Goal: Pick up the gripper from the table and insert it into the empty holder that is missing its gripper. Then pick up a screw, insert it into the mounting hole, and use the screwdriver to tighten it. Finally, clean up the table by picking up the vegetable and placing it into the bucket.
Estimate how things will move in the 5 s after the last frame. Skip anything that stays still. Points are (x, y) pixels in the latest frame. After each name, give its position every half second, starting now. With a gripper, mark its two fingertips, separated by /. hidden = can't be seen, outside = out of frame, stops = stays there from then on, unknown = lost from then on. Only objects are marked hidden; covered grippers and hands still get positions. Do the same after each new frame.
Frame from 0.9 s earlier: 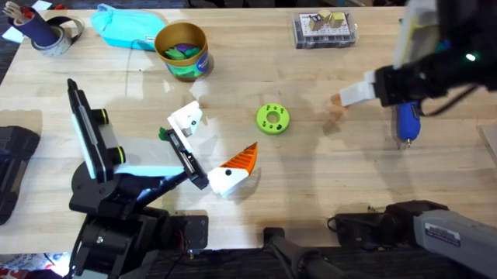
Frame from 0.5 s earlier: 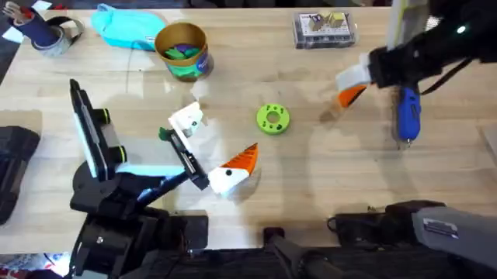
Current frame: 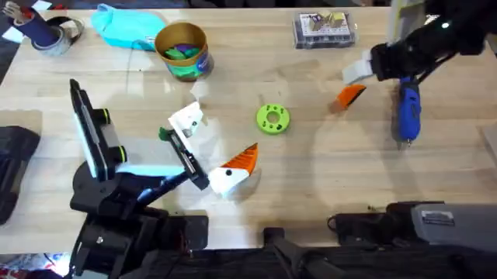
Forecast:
orange gripper finger piece: (350, 95) (350, 95) (351, 94) (347, 85) (310, 71) (258, 91) (225, 110) (218, 110) (217, 108) (217, 103) (213, 105)
right gripper: (349, 80)/(364, 81) (343, 95)/(360, 92) (347, 94)/(356, 93) (344, 85)/(349, 86) (308, 70)/(312, 73) (255, 90)/(260, 93) (222, 109)/(228, 112) (216, 108)/(222, 112) (216, 106)/(221, 110) (216, 101)/(221, 106) (213, 103)/(218, 108)

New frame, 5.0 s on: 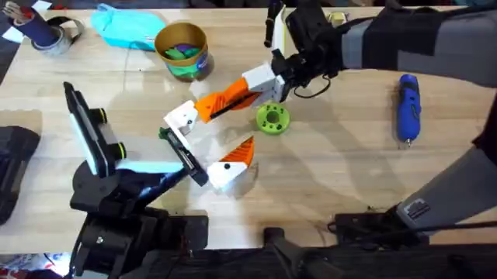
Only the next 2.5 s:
orange gripper finger piece: (213, 105) (210, 106) (207, 106) (200, 106) (195, 107) (192, 110)
left gripper: (192, 101)/(253, 136) (189, 100)/(252, 133) (188, 98)/(252, 133) (182, 98)/(246, 127) stops
right gripper: (213, 103)/(218, 108) (210, 104)/(216, 109) (207, 104)/(212, 109) (199, 104)/(205, 109) (193, 105)/(199, 109) (189, 107)/(196, 112)

